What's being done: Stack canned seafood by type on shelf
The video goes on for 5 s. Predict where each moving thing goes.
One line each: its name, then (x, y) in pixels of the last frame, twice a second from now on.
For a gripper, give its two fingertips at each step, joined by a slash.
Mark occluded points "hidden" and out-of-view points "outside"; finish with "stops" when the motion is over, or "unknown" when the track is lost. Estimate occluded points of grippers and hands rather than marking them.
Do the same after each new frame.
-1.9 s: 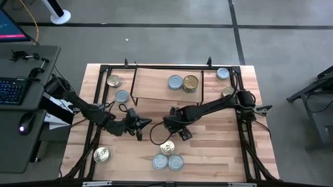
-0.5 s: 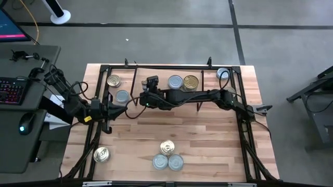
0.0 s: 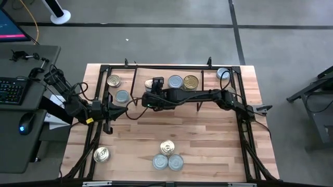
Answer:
silver pull-tab can: (228, 93) (228, 93) hidden hidden (228, 93) hidden (228, 93) (228, 96) (227, 101) hidden hidden
robot's left gripper: (128, 109)/(128, 109) (127, 104)/(127, 104) (132, 114)/(132, 114) (153, 122)/(153, 122) (169, 117)/(169, 117) (170, 110)/(170, 110) (170, 110)/(170, 110) (169, 110)/(169, 110) (163, 107)/(163, 107) (160, 108)/(160, 108) (167, 127)/(167, 127)
robot's right gripper: (153, 93)/(153, 86) (155, 92)/(155, 84) (159, 121)/(159, 117) (192, 135)/(192, 134) (221, 103)/(221, 103) (223, 99)/(223, 99) (226, 93)/(226, 93) (225, 96)/(225, 96) (224, 107)/(224, 107) (218, 118)/(218, 118) (200, 130)/(200, 130)

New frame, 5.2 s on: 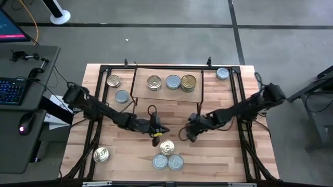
silver pull-tab can: hidden (179, 127) (180, 127) (179, 126) (175, 128) (173, 128) (173, 128) (173, 128) (173, 128) (170, 130) (162, 136)
robot's left gripper: (170, 130)/(170, 130) (172, 126)/(172, 126) (177, 127)/(177, 127) (176, 126)/(176, 126) (171, 127)/(171, 127) (172, 125)/(172, 125) (170, 124)/(170, 124) (168, 128)/(168, 128) (168, 126)/(168, 126) (165, 128)/(165, 128) (164, 128)/(164, 128)
robot's right gripper: (190, 131)/(190, 131) (182, 131)/(182, 131) (191, 129)/(191, 129) (187, 126)/(187, 126) (182, 131)/(182, 131) (185, 128)/(185, 128) (183, 129)/(183, 129) (182, 127)/(182, 127) (181, 127)/(181, 127) (177, 130)/(177, 130) (171, 129)/(171, 129)

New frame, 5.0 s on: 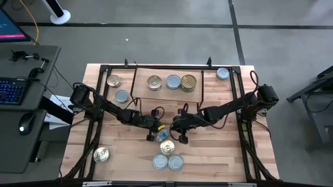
silver pull-tab can: (162, 136) (159, 139) (160, 139) hidden hidden hidden hidden (159, 98) (153, 76) (152, 77) (153, 79)
robot's left gripper: (164, 128)/(164, 128) (152, 117)/(152, 117) (143, 122)/(143, 122) (140, 117)/(140, 117) (140, 117)/(140, 117) (140, 117)/(140, 117) (139, 115)/(139, 115) (143, 115)/(143, 115) stops
robot's right gripper: (171, 129)/(171, 129) (160, 133)/(158, 128) (164, 140)/(158, 131) (165, 140)/(159, 132) (163, 136)/(158, 127) (165, 135)/(160, 127) (168, 130)/(165, 124) (157, 99)/(156, 93) (155, 80)/(154, 75) (154, 84)/(153, 76) (154, 87)/(154, 78)

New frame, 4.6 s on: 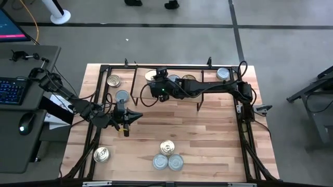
robot's left gripper: (143, 115)/(143, 115) (143, 115)/(143, 115) (143, 114)/(143, 114) (150, 126)/(150, 126) (170, 144)/(170, 144) (167, 148)/(167, 148) (164, 147)/(164, 147) (164, 147)/(164, 147) (163, 149)/(163, 149) (163, 149)/(163, 149) (165, 145)/(165, 145)
robot's right gripper: (154, 85)/(154, 77) (155, 87)/(154, 78) (158, 97)/(158, 89) (187, 140)/(187, 139) (194, 150)/(194, 150) (185, 149)/(185, 149) (183, 145)/(183, 145) stops

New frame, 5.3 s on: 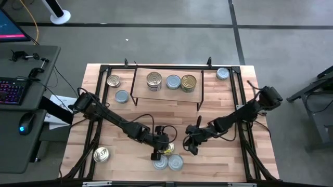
silver pull-tab can: (168, 148) (171, 142) (174, 141) (175, 141) (175, 141) (175, 141) (167, 140) (168, 140) (168, 140) hidden hidden
robot's left gripper: (168, 146)/(168, 146) (170, 144)/(170, 144) (177, 141)/(177, 141) (172, 142)/(172, 142) (169, 141)/(169, 141) (170, 140)/(170, 140) (164, 142)/(164, 142) (157, 142)/(157, 142) (146, 136)/(146, 136) (145, 138)/(145, 138) (141, 128)/(141, 128)
robot's right gripper: (184, 146)/(184, 146) (179, 149)/(179, 149) (186, 142)/(186, 142) (186, 141)/(186, 141) (184, 144)/(184, 144) (183, 144)/(183, 144) (181, 143)/(181, 143) (177, 146)/(177, 146) (173, 142)/(172, 139) (173, 141)/(164, 134) (174, 140)/(165, 135)

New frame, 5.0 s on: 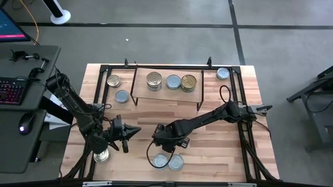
robot's left gripper: (141, 128)/(141, 128) (140, 124)/(140, 124) (135, 111)/(135, 111) (132, 117)/(132, 117) (132, 117)/(132, 117) (132, 117)/(132, 117) (132, 116)/(132, 116) (132, 116)/(132, 116) (132, 116)/(132, 116) (133, 117)/(133, 117) (141, 105)/(141, 105)
robot's right gripper: (174, 140)/(165, 135) (172, 141)/(164, 137) (163, 127)/(159, 123) (156, 85)/(154, 80) (156, 78)/(154, 72) (154, 83)/(153, 76) (154, 83)/(153, 76) (154, 85)/(153, 77) (154, 83)/(154, 75) (156, 83)/(154, 75) (155, 86)/(153, 78)

